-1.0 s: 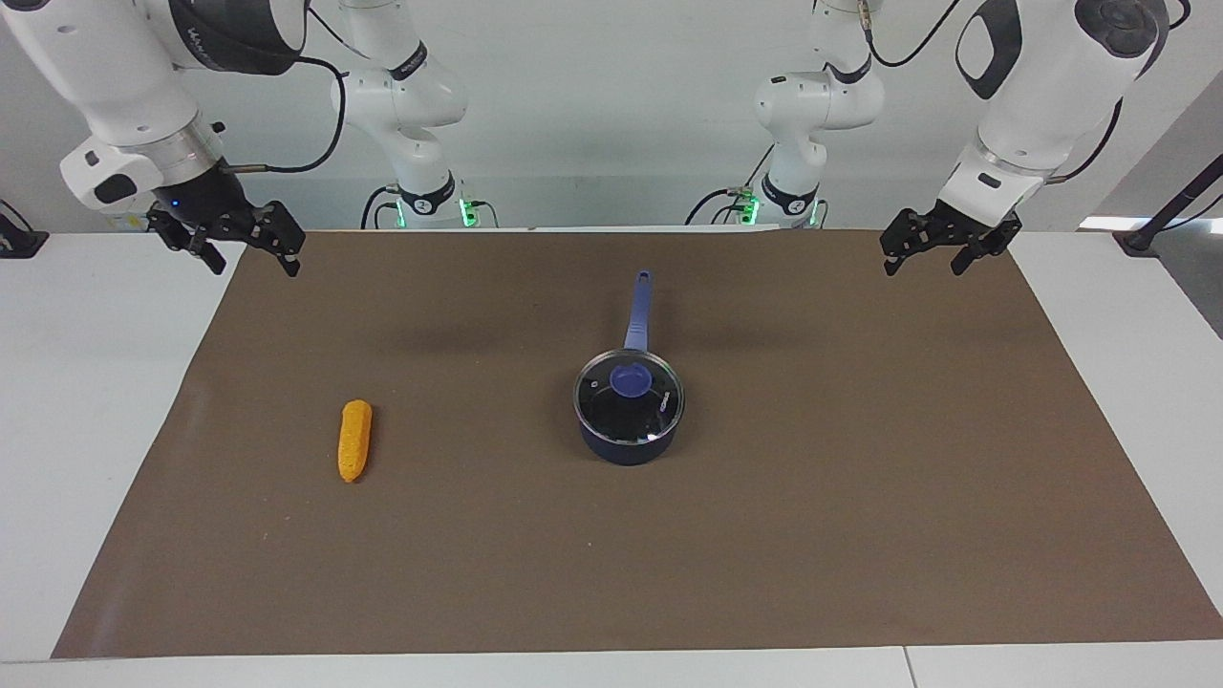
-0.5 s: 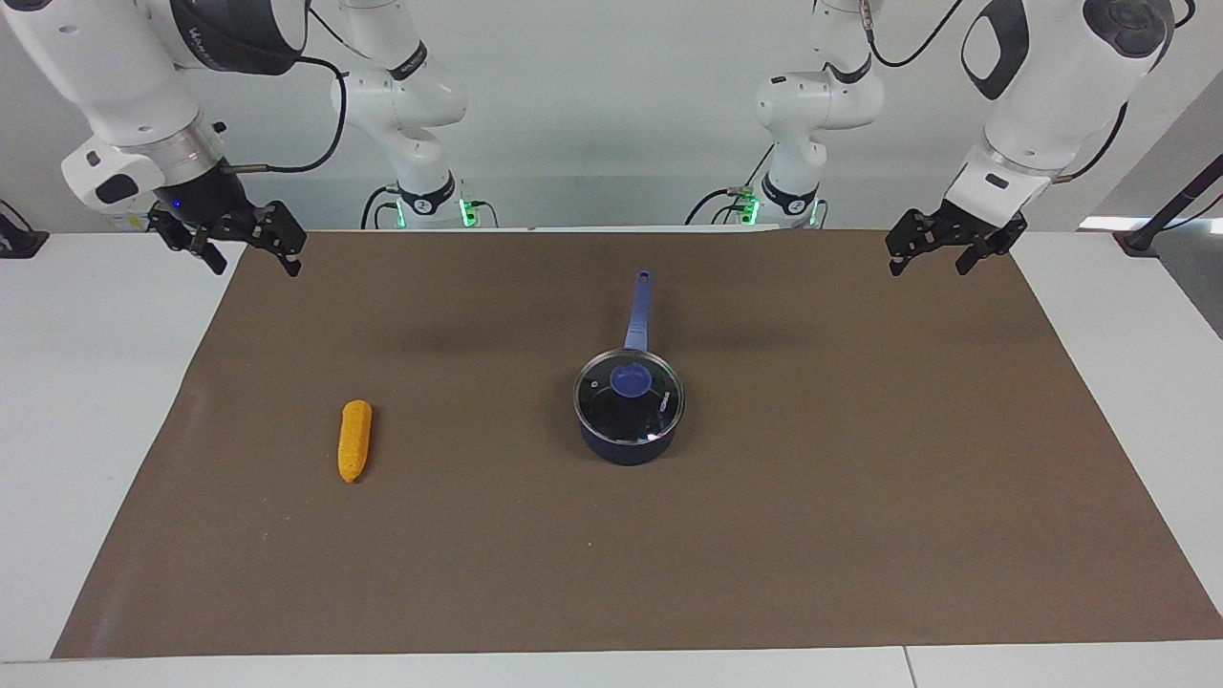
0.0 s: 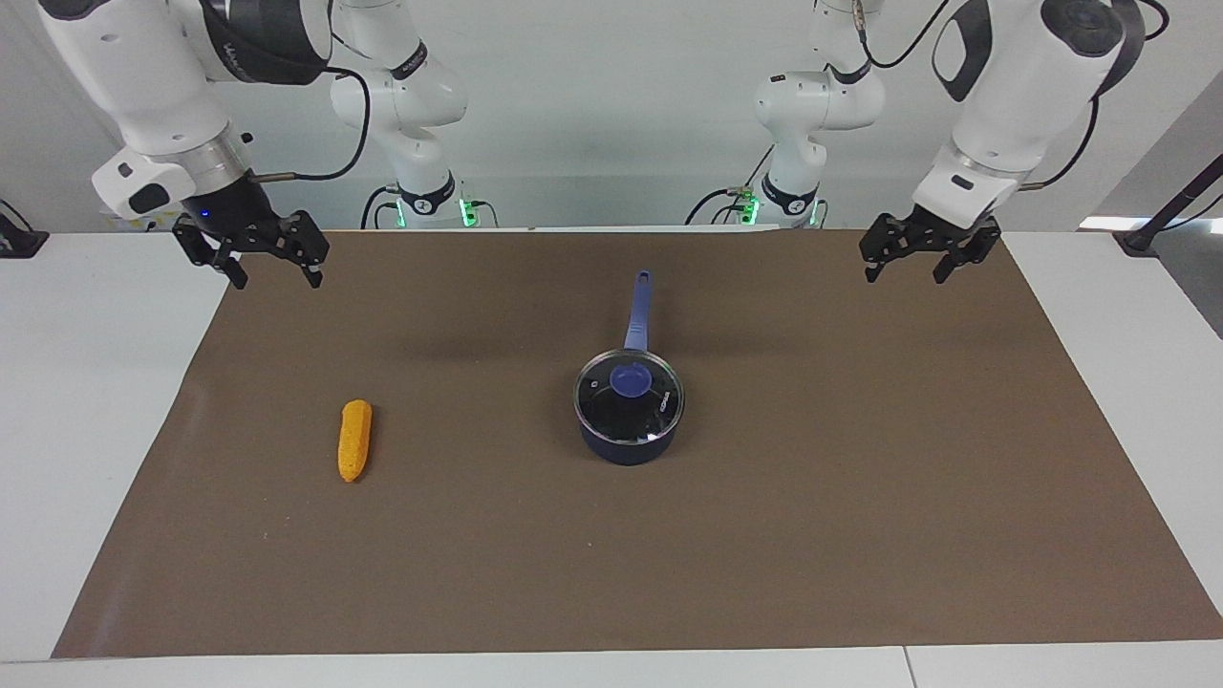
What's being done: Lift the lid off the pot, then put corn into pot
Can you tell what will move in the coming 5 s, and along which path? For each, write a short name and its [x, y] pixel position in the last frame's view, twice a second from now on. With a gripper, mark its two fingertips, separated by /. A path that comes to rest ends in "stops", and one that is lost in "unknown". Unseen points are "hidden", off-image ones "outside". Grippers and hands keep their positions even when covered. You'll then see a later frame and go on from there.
yellow corn cob: [354, 440] [354, 440] [354, 440] [354, 440] [355, 442] [365, 442] [374, 435] [403, 426] [467, 410] [585, 408] [634, 410]
glass lid with blue knob: [629, 396] [629, 396] [629, 396] [629, 396] [629, 396] [629, 396] [629, 396] [638, 393] [679, 379] [825, 397] [920, 414]
robot's left gripper: [874, 277]/[938, 278] [704, 328]/[765, 326] [614, 365]/[671, 360] [603, 377]/[659, 372] [600, 381]/[656, 376] [596, 381]/[651, 377] [609, 386]/[649, 382] [609, 386]/[649, 382] [650, 361]/[692, 355] [802, 383]/[846, 380] [931, 399]/[974, 402]
robot's right gripper: [244, 284]/[314, 283] [301, 386]/[365, 382] [330, 420]/[387, 415] [328, 430]/[383, 425] [342, 436]/[370, 434] [354, 436]/[378, 433] [360, 426]/[385, 422] [388, 412]/[414, 407] [449, 398]/[475, 395] [589, 379]/[614, 379] [621, 407]/[645, 407]

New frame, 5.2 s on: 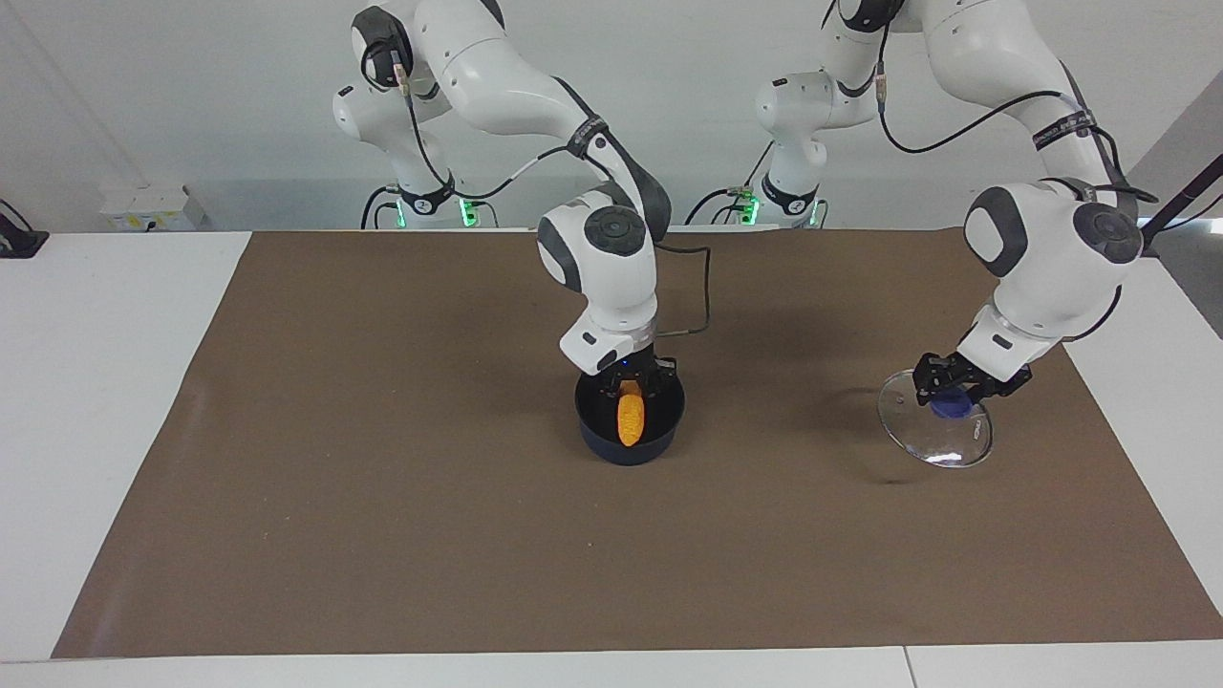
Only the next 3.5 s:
glass lid with blue knob: [936, 419] [917, 420] [906, 419] stops
robot's left gripper: [923, 402]/[964, 404] [903, 407]/[941, 408] [896, 405]/[934, 407] [899, 400]/[954, 404] [929, 351]/[992, 356] [918, 285]/[982, 284] [886, 272]/[948, 269] [899, 266]/[962, 264]
robot's right gripper: [619, 405]/[642, 406] [605, 397]/[652, 400] [445, 359]/[510, 363] [292, 268]/[366, 271] [257, 277]/[329, 278] [255, 271]/[325, 273] [248, 274]/[319, 276] [232, 274]/[303, 278]

